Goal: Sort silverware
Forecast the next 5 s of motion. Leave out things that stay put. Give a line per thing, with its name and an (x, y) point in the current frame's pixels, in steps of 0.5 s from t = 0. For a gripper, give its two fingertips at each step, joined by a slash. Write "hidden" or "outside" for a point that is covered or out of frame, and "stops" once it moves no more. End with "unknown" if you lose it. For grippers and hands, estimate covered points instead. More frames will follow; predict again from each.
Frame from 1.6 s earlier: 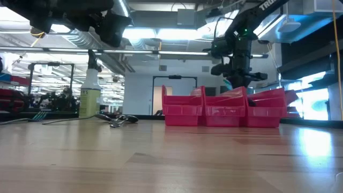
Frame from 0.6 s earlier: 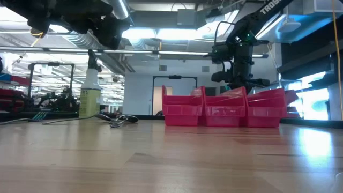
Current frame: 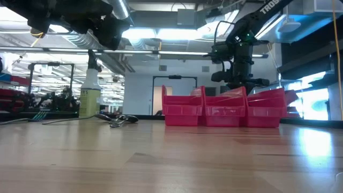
robot's left gripper: (129, 27)/(113, 12) (130, 24)/(115, 9) (119, 39)/(104, 29) (113, 63)/(100, 57) (87, 94)/(84, 93) (90, 95)/(90, 95) (91, 95)/(91, 95) (93, 95)/(93, 95) stops
robot's right gripper: (238, 104)/(241, 104) (237, 90)/(242, 91) (191, 31)/(194, 34) (138, 43)/(139, 43) (110, 77)/(110, 77) (113, 97)/(113, 97) (114, 112)/(114, 112) (107, 119)/(107, 119) (117, 106)/(117, 106) (117, 111)/(117, 111) (119, 115)/(119, 115)

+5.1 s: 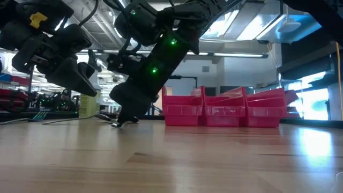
metal spoon: (125, 121) (120, 123) (112, 125) (100, 129) (96, 130) stops
robot's left gripper: (95, 96)/(95, 96) (95, 95)/(95, 95) (96, 95)/(96, 95) (98, 54)/(98, 54) (71, 26)/(71, 26) (130, 43)/(130, 43) (192, 38)/(203, 29) (115, 91)/(146, 83) (113, 126)/(149, 117) (110, 127)/(140, 123) (110, 130)/(129, 127)
robot's right gripper: (120, 115)/(120, 115) (114, 117)/(114, 117) (97, 120)/(97, 120) (71, 89)/(71, 89) (119, 59)/(121, 58) (169, 32)/(165, 34) outside outside (257, 3)/(250, 6) (255, 8)/(248, 10) (254, 17)/(247, 19)

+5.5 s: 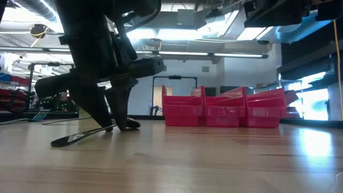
metal spoon: (96, 130) (87, 131) (132, 89) (177, 48) (215, 15) (228, 9) (208, 24) (190, 35) (198, 30) (203, 43) (212, 75)
robot's left gripper: (113, 131)/(123, 130) (114, 131)/(117, 131) (135, 117)/(136, 117) (183, 64)/(184, 64) (235, 25)/(235, 25) outside (216, 8)/(216, 8) (197, 25)/(197, 25) (203, 11)/(203, 11) (211, 33)/(211, 33) (213, 73)/(213, 73)
robot's right gripper: (254, 17)/(247, 19) (253, 18)/(246, 20) outside (271, 16)/(261, 14) (283, 22)/(267, 19) outside outside outside outside outside outside

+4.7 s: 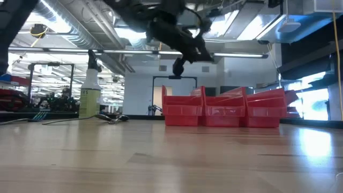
metal spoon: (204, 53) (215, 83) hidden hidden hidden hidden hidden hidden hidden hidden hidden
robot's left gripper: (215, 59)/(215, 59) (212, 83)/(212, 83) (208, 92)/(208, 92) (204, 92)/(211, 89) (169, 61)/(173, 62) (113, 66)/(116, 68) (109, 108)/(113, 108) (127, 106)/(130, 106) (120, 109)/(124, 108) (122, 116)/(126, 115) (119, 113)/(124, 113)
robot's right gripper: outside outside outside outside (269, 2)/(261, 6) (268, 9)/(259, 13) (262, 9)/(254, 13) (271, 28)/(268, 29) (276, 39)/(275, 39) (279, 35)/(279, 35) (279, 38)/(279, 38)

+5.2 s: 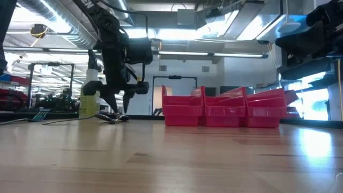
metal spoon: (118, 119) (118, 119) (120, 119) (122, 118) (130, 89) (159, 46) (206, 58) (211, 79) hidden hidden hidden
robot's left gripper: (118, 112)/(125, 113) (114, 117)/(124, 118) (119, 123)/(124, 123) (121, 121)/(121, 121) (128, 98)/(128, 98) (163, 50)/(164, 50) (208, 59)/(208, 59) (212, 80)/(213, 80) (210, 82)/(214, 79) (206, 57)/(211, 53) (128, 47)/(134, 48)

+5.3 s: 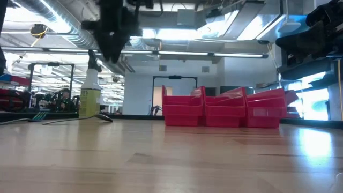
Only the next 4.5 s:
metal spoon: (79, 119) (79, 119) (79, 119) (79, 119) (82, 118) (92, 115) (138, 86) (184, 56) (216, 70) (209, 85)
robot's left gripper: (109, 60)/(115, 62) (82, 91)/(88, 92) (81, 109)/(93, 110) (85, 119)/(97, 122) (89, 122)/(95, 123) (103, 117)/(104, 117) (143, 74)/(143, 74) (185, 47)/(185, 47) (213, 65)/(213, 65) (208, 80)/(209, 80)

